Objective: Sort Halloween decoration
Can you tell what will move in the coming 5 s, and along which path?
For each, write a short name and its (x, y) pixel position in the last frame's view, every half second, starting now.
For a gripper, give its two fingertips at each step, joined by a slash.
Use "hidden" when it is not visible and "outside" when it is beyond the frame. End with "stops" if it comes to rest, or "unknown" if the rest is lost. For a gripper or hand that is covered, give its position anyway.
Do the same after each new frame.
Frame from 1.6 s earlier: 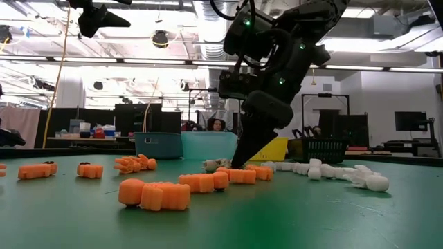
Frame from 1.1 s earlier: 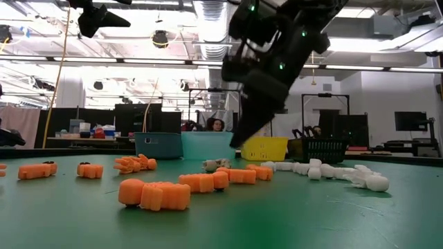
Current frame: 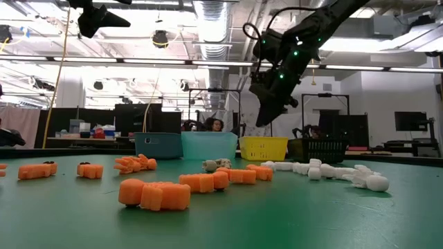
small gray skull: (223, 164) (223, 164) (223, 164) (223, 164) (223, 164) hidden hidden hidden (87, 174) stops
robot's right gripper: (259, 125)/(261, 125) (254, 124)/(260, 125) (227, 101)/(230, 107) (215, 88)/(217, 94) (210, 135)/(211, 136) (218, 161)/(220, 161) (219, 168)/(221, 167) (220, 164)/(220, 164) (215, 133)/(215, 133) (224, 131)/(224, 134) (232, 139)/(236, 141)

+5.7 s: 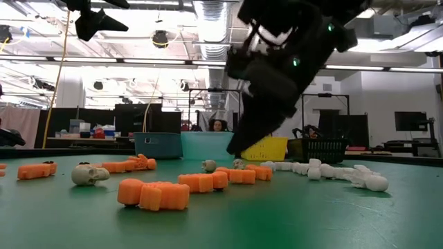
small gray skull: (238, 165) (238, 165) (234, 165) (230, 164) (228, 163) hidden hidden hidden hidden hidden hidden
robot's left gripper: (128, 30)/(130, 9) (128, 30)/(130, 9) (128, 30)/(130, 9) (128, 30)/(130, 10) (128, 30)/(130, 10) (128, 30)/(130, 10) (128, 30)/(130, 10) (128, 30)/(130, 10) (127, 35)/(130, 15) (128, 39)/(131, 19) (127, 38)/(130, 19)
robot's right gripper: (229, 151)/(235, 152) (235, 165)/(240, 164) (233, 174)/(237, 173) (231, 170)/(232, 169) (233, 140)/(233, 141) (258, 111)/(258, 111) (255, 123)/(262, 124) (222, 92)/(225, 100) (210, 94)/(217, 101) (197, 143)/(208, 145) (198, 139)/(210, 141)

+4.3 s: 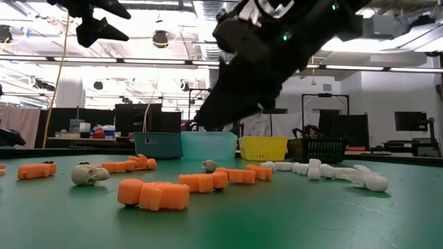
robot's right gripper: (196, 123)/(206, 128) (197, 139)/(208, 141) (198, 152)/(210, 152) (201, 173)/(213, 171) (208, 175)/(212, 175) (194, 143)/(196, 144) (215, 97)/(217, 98) (250, 113)/(252, 114) (253, 129)/(259, 129) (220, 109)/(225, 114) (177, 47)/(180, 56)

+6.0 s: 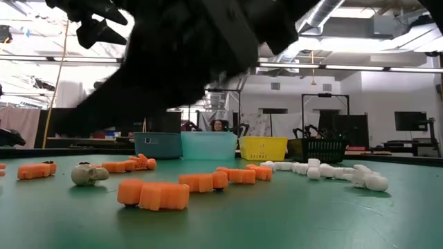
small gray skull: (90, 174) (90, 174) (90, 174) (90, 174) (89, 173) (110, 146) (137, 113) (195, 84) hidden hidden hidden
robot's left gripper: (127, 43)/(129, 25) (127, 43)/(129, 26) (127, 43)/(129, 26) (127, 43)/(129, 26) (127, 44)/(129, 27) (128, 43)/(129, 25) (131, 32)/(132, 13) (124, 22)/(124, 2) (124, 23)/(124, 4) stops
robot's right gripper: (62, 123)/(68, 127) (77, 142)/(84, 142) (92, 168)/(96, 165) (84, 191)/(91, 186) (95, 199)/(99, 198) (104, 176)/(105, 176) (138, 111)/(138, 111) (196, 84)/(197, 84) (241, 100)/(241, 100) (262, 128)/(263, 128) (253, 117)/(260, 120)

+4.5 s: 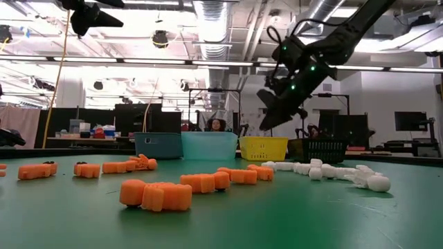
orange toy hand: (143, 163) (143, 163) (143, 163) (143, 163) (143, 163) (143, 163) (142, 163) (141, 164) (142, 164) (150, 164) (158, 165)
robot's left gripper: (123, 25)/(125, 8) (123, 25)/(125, 7) (122, 31)/(122, 13) (122, 32)/(123, 15) stops
robot's right gripper: (262, 128)/(263, 128) (253, 117)/(260, 120) (226, 65)/(228, 72) (170, 81)/(174, 86) (131, 109)/(133, 112) (139, 141)/(140, 140) (142, 159)/(143, 157) (142, 173)/(143, 171) (148, 175)/(148, 175) (150, 134)/(150, 134) (185, 81)/(185, 81)

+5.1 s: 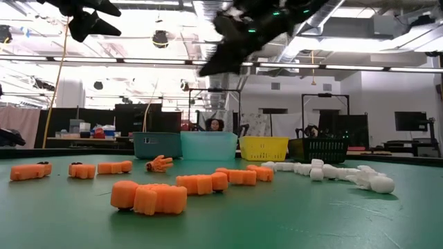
orange toy hand: hidden (167, 160) (167, 160) (167, 160) (167, 160) (170, 160) hidden hidden hidden (313, 130) hidden
robot's right gripper: (199, 74)/(199, 74) (250, 83)/(250, 83) (185, 96)/(190, 99) (154, 132)/(168, 135) (160, 166)/(174, 167) (169, 168)/(170, 168) (178, 106)/(178, 106) (264, 98)/(265, 98) (314, 119)/(315, 119) (307, 125)/(319, 126) (261, 90)/(271, 99)

